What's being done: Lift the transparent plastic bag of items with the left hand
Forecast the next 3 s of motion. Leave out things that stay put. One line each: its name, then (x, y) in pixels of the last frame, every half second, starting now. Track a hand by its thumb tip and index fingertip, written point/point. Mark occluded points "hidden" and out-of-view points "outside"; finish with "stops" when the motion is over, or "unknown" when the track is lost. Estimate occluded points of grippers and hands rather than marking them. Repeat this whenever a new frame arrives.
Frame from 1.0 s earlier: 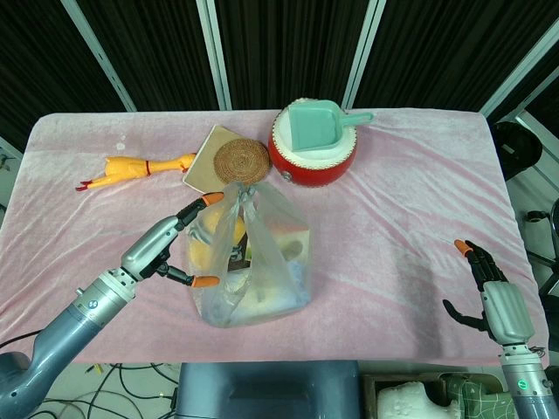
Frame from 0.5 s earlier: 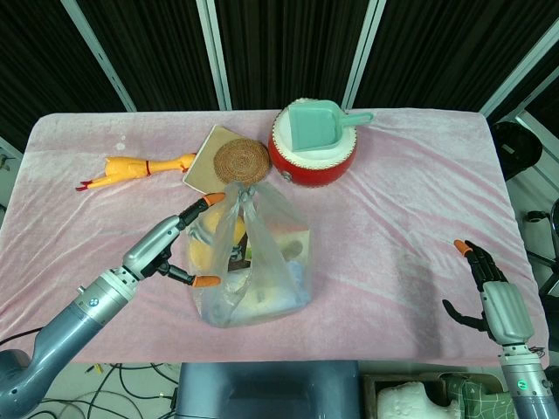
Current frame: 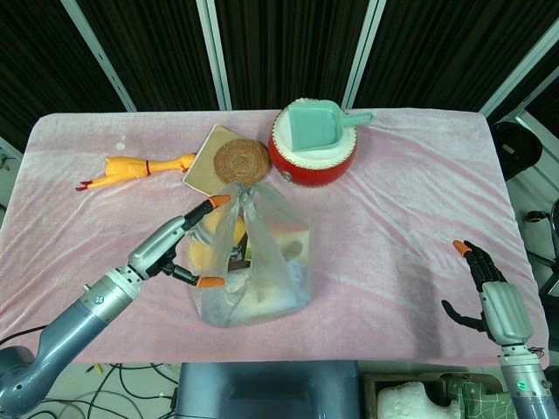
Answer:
transparent plastic bag of items: (251, 258) (251, 258) (252, 259) (257, 256) (272, 240) (278, 213) (295, 218)
left robot hand: (224, 281)/(230, 197) (253, 280)/(263, 196) (284, 275)/(293, 195) (310, 260)/(315, 194) (312, 226)/(298, 195) (306, 202)/(255, 201) (327, 206)/(268, 199)

